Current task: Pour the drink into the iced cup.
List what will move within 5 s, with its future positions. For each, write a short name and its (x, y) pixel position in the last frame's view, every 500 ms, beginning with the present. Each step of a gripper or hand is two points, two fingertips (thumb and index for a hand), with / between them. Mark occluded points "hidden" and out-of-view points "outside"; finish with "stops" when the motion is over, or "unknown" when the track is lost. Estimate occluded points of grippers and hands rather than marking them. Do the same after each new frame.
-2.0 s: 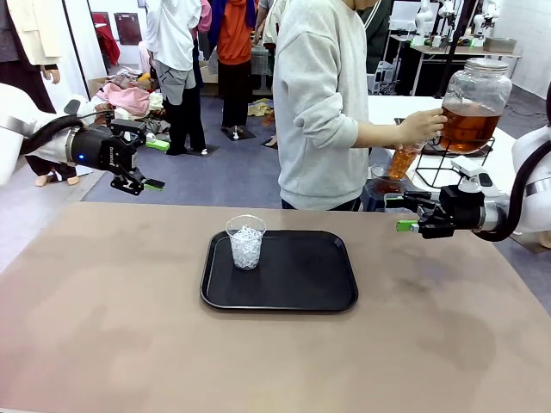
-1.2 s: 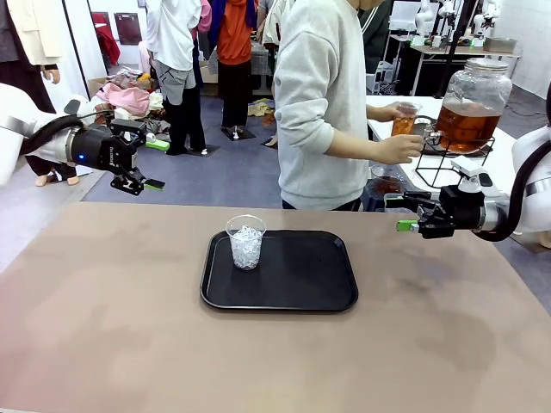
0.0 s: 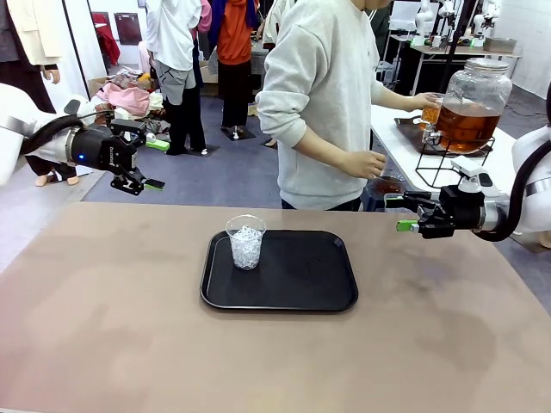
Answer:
hand on the left: (380, 157)/(385, 160) (373, 160)/(378, 163) (336, 185)/(341, 192) (301, 202)/(299, 210) (247, 203)/(242, 211) (226, 203)/(219, 209) (220, 203)/(214, 210) stops
hand on the right: (437, 106)/(440, 96) (437, 108)/(440, 100) (390, 135)/(394, 139) (376, 168)/(380, 173) (335, 182)/(339, 187) (276, 189)/(261, 201) (261, 200)/(247, 219) (261, 202)/(247, 223) stops
robot's left gripper: (167, 150)/(164, 185) (167, 150)/(164, 185) (167, 150)/(164, 185) (167, 150)/(164, 185) (167, 150)/(164, 185) (167, 150)/(164, 185) (167, 150)/(164, 185) (167, 150)/(164, 185) (171, 155)/(171, 170) (172, 160)/(173, 172) (175, 163)/(178, 165)

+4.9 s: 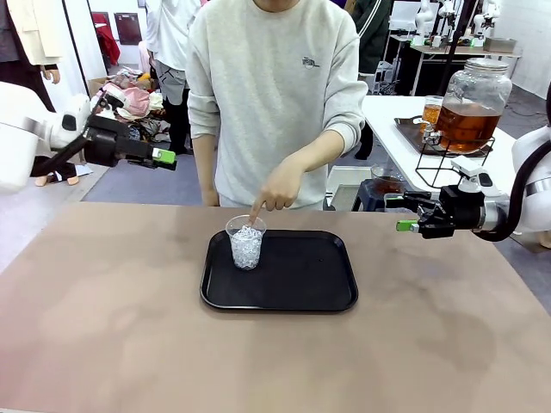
hand on the right: (263, 203)/(251, 225) (264, 203)/(251, 224) (264, 202)/(251, 223) (263, 201)/(251, 222) (263, 201)/(250, 222) (262, 201)/(249, 222) (262, 201)/(249, 221) (262, 201)/(250, 221) (265, 203)/(252, 223) (286, 181)/(284, 191) (314, 194)/(318, 201)
robot's left gripper: (174, 160)/(176, 166) (181, 188)/(185, 178) (186, 200)/(190, 186) (186, 201)/(190, 187) (195, 218)/(198, 197) (207, 236)/(209, 214) (208, 238)/(210, 216) (208, 239)/(211, 217) (212, 248)/(215, 226) (217, 250)/(220, 228) (223, 253)/(226, 231)

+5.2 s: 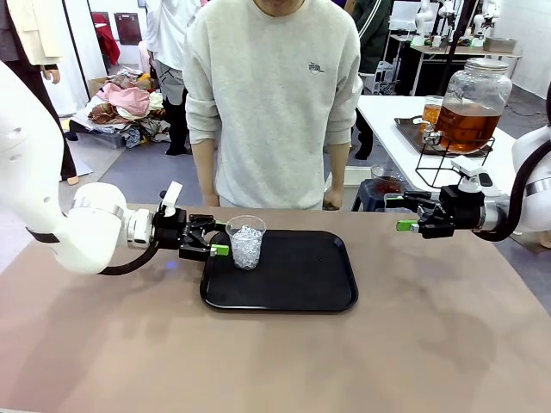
clear plastic cup with ice: (246, 243) (246, 243) (246, 243) (246, 243) (246, 243) (246, 243) (247, 243) (252, 228) (258, 202) (263, 181) (263, 181)
hand on the left: (219, 205)/(214, 212) (219, 205)/(214, 212) (219, 205)/(214, 212) (219, 205)/(214, 212) (219, 205)/(214, 212) (220, 205)/(215, 212) (220, 205)/(215, 212) (220, 205)/(215, 211) (219, 204)/(214, 211) (221, 203)/(215, 209) (239, 175)/(237, 185)
robot's left gripper: (226, 252)/(229, 230) (232, 252)/(235, 230) (235, 254)/(238, 232) (240, 255)/(243, 232) (246, 255)/(249, 233) (250, 253)/(251, 231) (254, 253)/(255, 233) (257, 250)/(258, 235) (266, 217)/(265, 203) (274, 184)/(272, 172) (273, 186)/(271, 174)

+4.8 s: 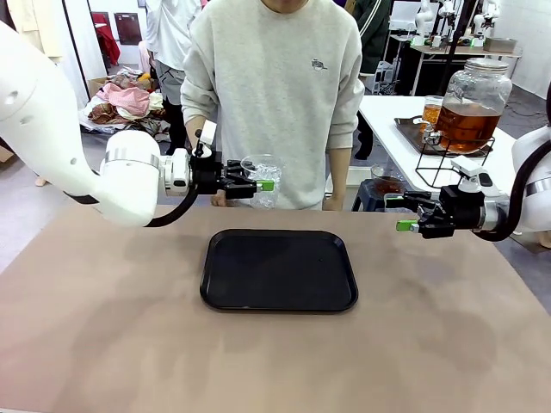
hand on the left: (226, 201)/(221, 207) (259, 135)/(260, 151) (290, 149)/(260, 151) (287, 158)/(258, 164) (284, 165)/(256, 176) (284, 165)/(257, 176) (284, 166)/(257, 175) (281, 167)/(253, 175) (280, 166)/(252, 173) (278, 166)/(250, 174) (272, 167)/(243, 175)
hand on the right: (324, 206)/(329, 213) (323, 206)/(328, 213) (324, 205)/(329, 212) (326, 202)/(330, 208) (327, 200)/(331, 206) (335, 205)/(340, 212) (344, 206)/(350, 212) (348, 206)/(354, 212) (349, 206)/(354, 213) (346, 206)/(351, 212) (338, 205)/(343, 211)
robot's left gripper: (273, 186)/(271, 174) (273, 186)/(271, 174) (273, 186)/(271, 174) (273, 186)/(271, 174) (273, 186)/(271, 174) (273, 186)/(271, 174) (273, 186)/(272, 174) (271, 188)/(269, 173) (250, 193)/(249, 175) (207, 212)/(210, 191) (181, 230)/(186, 206)

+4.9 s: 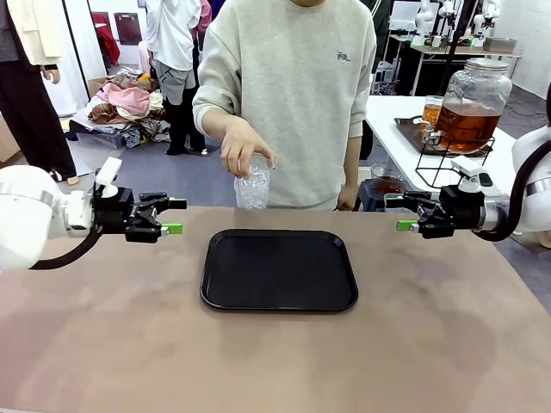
clear plastic cup with ice: (253, 182) (252, 180) (250, 178) (282, 171) (347, 155) (399, 149) (412, 155) stops
hand on the left: (273, 167)/(244, 175) (270, 165)/(242, 174) (268, 164)/(240, 172) (299, 152)/(284, 160) (361, 140)/(362, 142) (417, 125)/(427, 121) (434, 115)/(442, 113) (436, 114)/(442, 114) (439, 114)/(445, 116) (440, 114)/(447, 119) (441, 116)/(447, 121)
hand on the right: (338, 206)/(344, 211) (334, 204)/(339, 210) (330, 203)/(335, 209) (339, 193)/(344, 200) (366, 164)/(378, 166) (393, 151)/(408, 146) (405, 159)/(419, 152) (408, 160)/(426, 155) stops

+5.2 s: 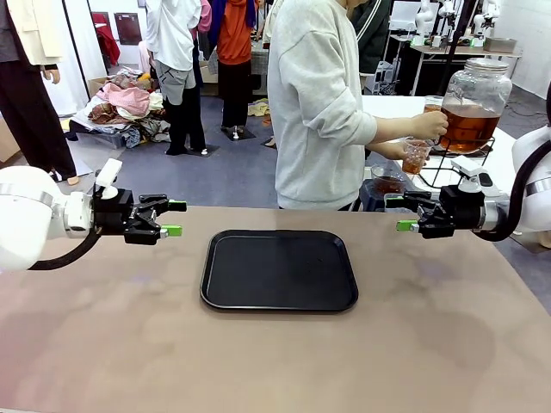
clear plastic cup with ice: (415, 156) (415, 156) (416, 155) (415, 157) (402, 156) (414, 120) (431, 126) (435, 128) stops
hand on the left: (441, 116)/(448, 121) (441, 116)/(448, 121) (437, 113)/(444, 115) (429, 112)/(435, 115) (430, 101)/(441, 108) (381, 136)/(387, 139) (371, 143)/(376, 147) (369, 147)/(373, 151) (368, 150)/(373, 154) (358, 173)/(360, 180) (353, 188)/(352, 196)
hand on the right: (406, 157)/(429, 157) (406, 157)/(429, 157) (408, 157)/(430, 156) (406, 157)/(428, 157) (393, 157)/(412, 157) (412, 120)/(424, 113) (424, 130)/(431, 123) outside outside outside outside

